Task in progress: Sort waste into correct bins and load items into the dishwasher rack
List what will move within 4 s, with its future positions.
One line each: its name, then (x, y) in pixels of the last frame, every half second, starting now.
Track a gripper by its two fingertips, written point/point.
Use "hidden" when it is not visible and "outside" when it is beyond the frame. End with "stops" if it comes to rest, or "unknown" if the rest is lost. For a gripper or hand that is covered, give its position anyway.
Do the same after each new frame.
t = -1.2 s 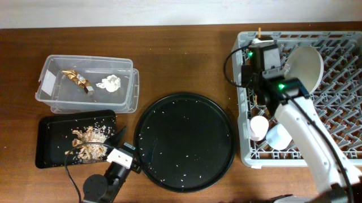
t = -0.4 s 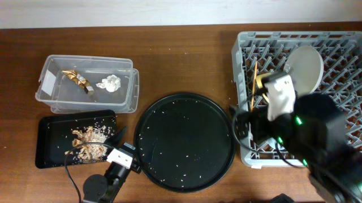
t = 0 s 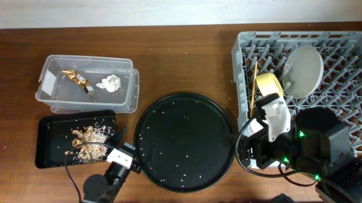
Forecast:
robot's right gripper: (227, 137)/(255, 120) (254, 125)/(291, 107) (237, 141)/(264, 127) (228, 139)/(253, 124) stops

